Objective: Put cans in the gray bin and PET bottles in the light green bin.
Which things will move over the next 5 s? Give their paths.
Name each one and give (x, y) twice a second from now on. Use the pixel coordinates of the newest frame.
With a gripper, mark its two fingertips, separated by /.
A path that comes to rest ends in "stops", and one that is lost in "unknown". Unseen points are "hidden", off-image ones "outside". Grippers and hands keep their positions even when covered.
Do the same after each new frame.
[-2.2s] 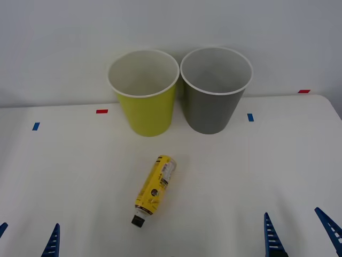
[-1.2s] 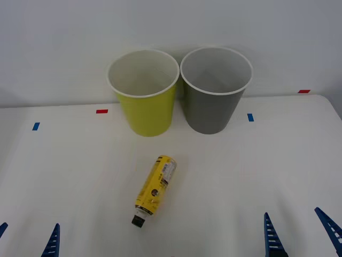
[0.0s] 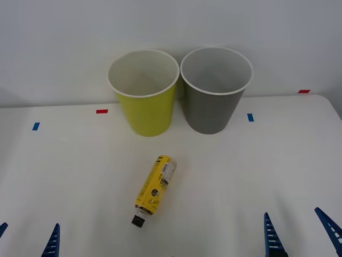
robot's left gripper: (55, 227)/(8, 225) (55, 227)/(8, 225) (60, 227)/(14, 224) (60, 226)/(16, 219) (71, 223)/(31, 211) (92, 210)/(56, 192) (107, 207)/(74, 187) (113, 200)/(81, 178) (131, 189)/(100, 169) (145, 181)/(112, 163) (156, 179)/(123, 164)

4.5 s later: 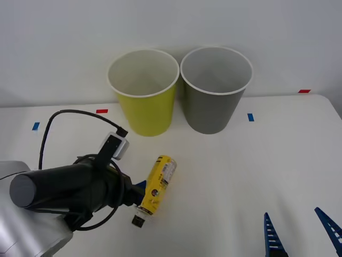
robot's left gripper: (144, 182)/(111, 164) (156, 179)/(123, 164) (157, 183)/(124, 168) (167, 179)/(134, 165) (182, 179)/(148, 166) (187, 180)/(154, 166) (183, 177)/(151, 164) (185, 182)/(152, 170) (184, 180)/(152, 168) (182, 180)/(150, 168) (178, 181)/(147, 170)

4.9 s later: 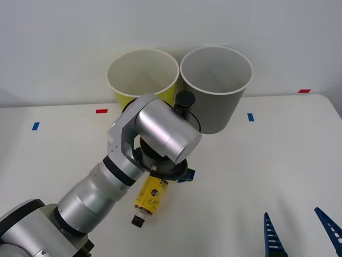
yellow-labeled PET bottle with black cap: (154, 189) (154, 189) (154, 189) (155, 189) (157, 187) (153, 177) (142, 166) (136, 152) (122, 140) (99, 121) (80, 96)
robot's left gripper: (178, 181)/(146, 169) (178, 182)/(148, 172) (176, 183)/(146, 173) (170, 183)/(151, 175) (167, 179)/(162, 177) (166, 167)/(161, 165) (156, 158)/(150, 155) (151, 142)/(145, 139) (138, 123)/(131, 120) (116, 107)/(109, 104) (97, 80)/(90, 78)

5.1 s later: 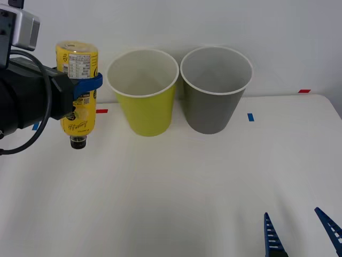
yellow-labeled PET bottle with black cap: (77, 92) (84, 34) (125, 10) (144, 14) (153, 21) (150, 21) (149, 21) (150, 37) (154, 95) (151, 104) (151, 104)
robot's left gripper: (95, 75)/(88, 73) (99, 9)/(90, 7) outside outside outside outside (158, 0)/outside (168, 2)/outside (172, 3)/outside (156, 21)/(114, 12) (127, 62)/(84, 52)

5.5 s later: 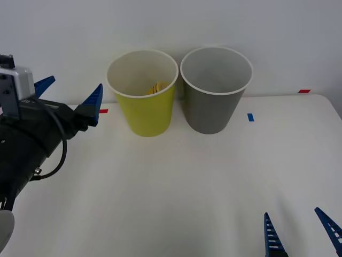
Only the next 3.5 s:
robot's left gripper: (98, 89)/(54, 81) (83, 124)/(40, 120) (83, 143)/(43, 139) (78, 177)/(36, 174) (79, 207)/(36, 204) (75, 217)/(30, 215) stops

